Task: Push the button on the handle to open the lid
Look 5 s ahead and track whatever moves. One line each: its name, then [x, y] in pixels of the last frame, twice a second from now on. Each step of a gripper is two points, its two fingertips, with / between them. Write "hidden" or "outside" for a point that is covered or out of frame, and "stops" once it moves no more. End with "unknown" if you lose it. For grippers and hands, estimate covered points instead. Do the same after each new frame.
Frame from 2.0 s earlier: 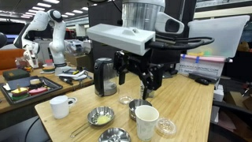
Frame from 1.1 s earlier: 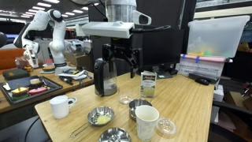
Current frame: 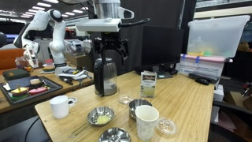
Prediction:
black robot gripper: [103, 61]/[122, 65] [95, 59]/[113, 62] [94, 58]/[104, 60] [98, 62]/[100, 63] [98, 63]/[100, 63] [95, 64]/[96, 64] [92, 65]/[94, 65] [92, 67]/[94, 67] [93, 66]/[95, 67] [95, 67]/[96, 67] [96, 68]/[97, 68]

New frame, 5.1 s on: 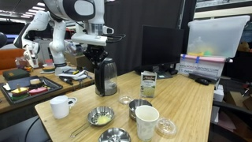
glass kettle with black handle: [106, 77] [106, 77] [107, 77] [107, 77] [107, 77] [107, 77] [107, 76] [107, 76] [108, 76] [110, 75] [111, 74]
black robot gripper: [96, 68]/[98, 69] [98, 75]/[99, 75] [100, 70]/[102, 70] [99, 62]/[100, 63] [98, 64]/[99, 64] [97, 67]/[99, 68] [97, 68]/[99, 68] [98, 67]/[100, 68] [99, 72]/[101, 72] [101, 78]/[103, 78] [104, 72]/[106, 72]

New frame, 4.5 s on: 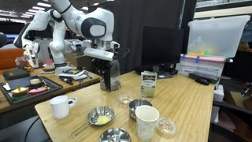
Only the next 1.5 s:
black robot gripper: [101, 78]/[103, 78] [105, 71]/[106, 72] [108, 65]/[110, 65] [110, 60]/[112, 61]

